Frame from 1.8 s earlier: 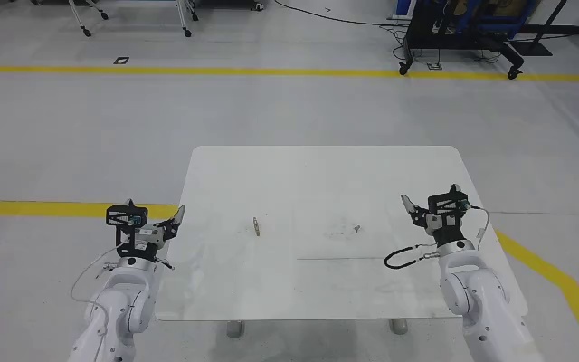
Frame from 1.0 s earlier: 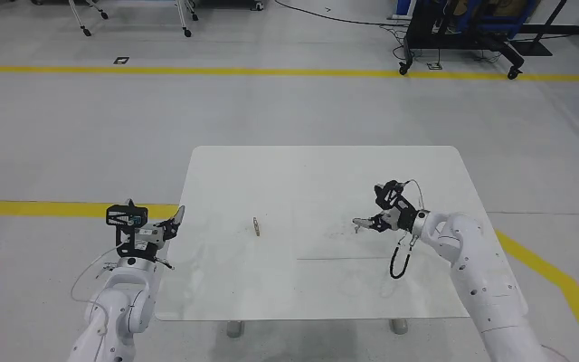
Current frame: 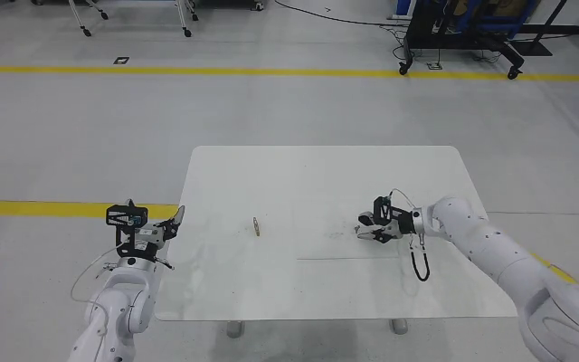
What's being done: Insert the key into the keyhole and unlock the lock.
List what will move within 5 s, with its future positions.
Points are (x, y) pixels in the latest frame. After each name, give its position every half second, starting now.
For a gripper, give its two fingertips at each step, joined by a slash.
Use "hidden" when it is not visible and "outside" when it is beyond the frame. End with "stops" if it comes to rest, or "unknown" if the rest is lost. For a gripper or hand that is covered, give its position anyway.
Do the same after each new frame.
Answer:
small silver key: (356, 229) (356, 229) (356, 229) (361, 224) (354, 215) (344, 206) (334, 198) (328, 196) (322, 194) (314, 196) (304, 198)
robot's left gripper: (131, 201)/(189, 208) (131, 201)/(189, 208) (131, 201)/(189, 208) (131, 201)/(189, 208) (131, 201)/(189, 208) (131, 201)/(189, 208) (153, 194)/(207, 205) (254, 180)/(286, 210) (270, 189)/(289, 221) (292, 190)/(286, 214) (291, 195)/(289, 204)
robot's right gripper: (358, 240)/(359, 220) (357, 238)/(356, 226) (353, 232)/(353, 232) (359, 224)/(359, 223) (361, 224)/(361, 223) (332, 205)/(332, 205) (336, 197)/(336, 197) (334, 184)/(334, 184) (330, 187)/(330, 186) (316, 186)/(316, 186) (306, 193)/(306, 193)

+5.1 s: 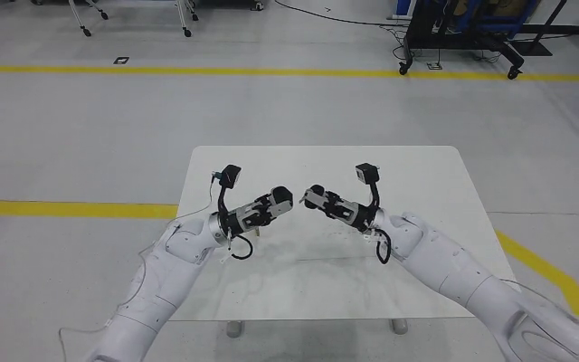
small silver key: (303, 199) (300, 199) (299, 198) (299, 196) (298, 203) (297, 212) (308, 238) (309, 238) (317, 231) (324, 223) (331, 217)
robot's left gripper: (291, 194)/(290, 206) (298, 197)/(299, 205) (300, 200)/(300, 200) (296, 198)/(296, 198) (292, 208)/(292, 208) (294, 215)/(294, 215) (305, 241)/(305, 241) (305, 241)/(305, 241) (307, 242)/(307, 242) (306, 237)/(306, 238) (280, 208)/(290, 234)
robot's right gripper: (305, 194)/(305, 194) (301, 196)/(300, 196) (300, 194)/(300, 194) (307, 196)/(302, 188) (312, 200)/(305, 188) (317, 208)/(321, 194) (321, 232)/(323, 218) (315, 238)/(316, 233) (311, 241)/(311, 240) (311, 240)/(311, 240) (336, 215)/(336, 215)

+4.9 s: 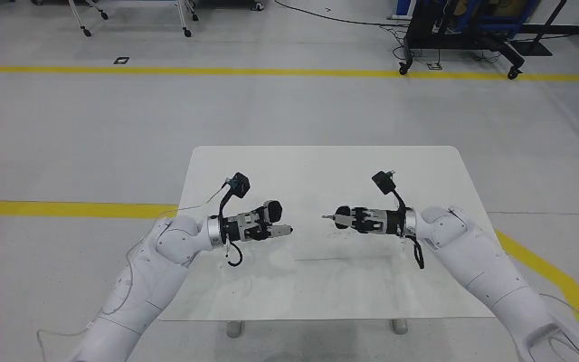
brass padlock: hidden hidden (256, 226) (256, 226) (256, 226) (257, 226) (257, 226) (258, 225) (266, 219) (276, 211) (287, 203)
robot's left gripper: (282, 209)/(291, 232) (279, 208)/(294, 240) (230, 218)/(265, 243) (249, 217)/(270, 231) (259, 221)/(261, 222) (261, 222)/(261, 223) (259, 222)/(262, 224) (256, 220)/(257, 220) (270, 223)/(270, 223) (285, 218)/(286, 218) (292, 193)/(292, 193)

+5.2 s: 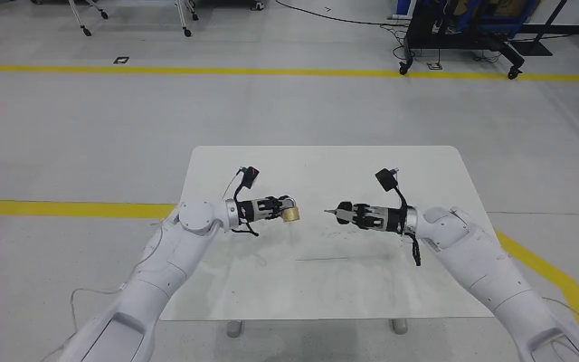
small silver key: (332, 212) (325, 201) (323, 201) (324, 202) (337, 183) (333, 195) (327, 217) stops
brass padlock: (289, 211) (308, 218) (312, 208) (307, 201) (314, 201) (313, 204) (317, 210) stops
robot's left gripper: (295, 203)/(295, 203) (316, 213)/(316, 212) (321, 202)/(321, 202) (313, 193)/(313, 192) (320, 197)/(320, 197) stops
robot's right gripper: (334, 213)/(334, 213) (327, 202)/(327, 202) (325, 203)/(325, 203) (331, 200)/(331, 200) (341, 187)/(341, 187) (337, 192)/(337, 192) (330, 220)/(330, 220) (326, 220)/(327, 220) (327, 216)/(327, 216) (327, 214)/(328, 215) (325, 212)/(325, 212)

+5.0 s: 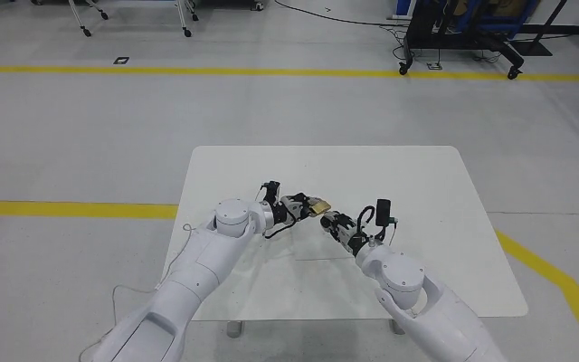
small silver key: (325, 214) (324, 210) (322, 201) (319, 197) (320, 198) (322, 198) (326, 199) (329, 201) (314, 209) (305, 211) (313, 217)
brass padlock: (318, 206) (317, 203) (315, 194) (314, 189) (314, 190) (316, 191) (318, 192) (319, 193) (313, 197) (308, 198) (313, 206)
robot's left gripper: (322, 201)/(322, 201) (320, 198)/(320, 197) (317, 185)/(317, 185) (319, 182)/(319, 182) (319, 181)/(319, 181) (321, 184)/(321, 184) (324, 187)/(324, 187) (321, 183)/(321, 182) (319, 181)/(319, 181) (319, 183)/(319, 182) (321, 189)/(322, 189)
robot's right gripper: (325, 212)/(325, 212) (326, 199)/(327, 215) (331, 189)/(327, 226) (337, 196)/(319, 219) (327, 194)/(317, 208) (321, 199)/(321, 199) (329, 198)/(329, 198) (331, 202)/(330, 202) (332, 201)/(331, 202) (393, 186)/(353, 216) (395, 185)/(352, 216)

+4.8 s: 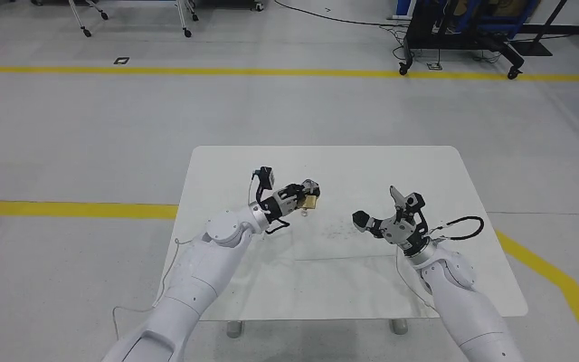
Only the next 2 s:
small silver key: (305, 211) (326, 225) (339, 233) stops
brass padlock: (308, 198) (321, 217) (328, 230) stops
robot's left gripper: (318, 182)/(318, 182) (330, 217)/(330, 217) (317, 230)/(335, 223) (290, 205)/(318, 194) (217, 180)/(264, 174)
robot's right gripper: (395, 185)/(352, 216) (395, 185)/(352, 216) (395, 185)/(352, 216) (403, 179)/(358, 209) (558, 172)/(468, 167)

